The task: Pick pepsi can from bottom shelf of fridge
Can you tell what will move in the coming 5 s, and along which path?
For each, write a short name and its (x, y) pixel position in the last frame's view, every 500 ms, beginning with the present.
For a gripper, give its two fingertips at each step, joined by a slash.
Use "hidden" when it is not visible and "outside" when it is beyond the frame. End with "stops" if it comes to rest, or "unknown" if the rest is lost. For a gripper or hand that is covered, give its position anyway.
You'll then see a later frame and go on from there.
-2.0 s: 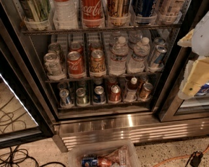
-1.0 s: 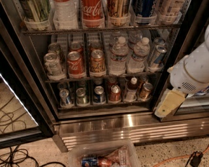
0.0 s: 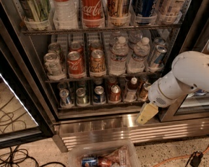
robot gripper: (138, 123)/(148, 88) (126, 127)/(137, 95) (115, 134)/(126, 102) (103, 141)/(118, 109) (99, 141)/(115, 109) (98, 138)/(115, 107) (93, 133)/(111, 105) (86, 133)/(108, 106) (82, 128)/(107, 103) (81, 122)/(107, 99) (82, 120)/(108, 98)

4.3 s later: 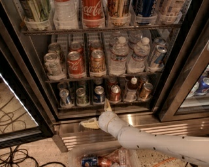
robot gripper: (81, 123)/(107, 99) (81, 121)/(108, 98) (82, 119)/(109, 97) (83, 115)/(107, 96) (85, 107)/(103, 94) (85, 107)/(104, 95) (87, 105)/(105, 95) (89, 102)/(105, 95) (90, 100)/(105, 94) (91, 98)/(105, 93) (89, 97)/(103, 91)

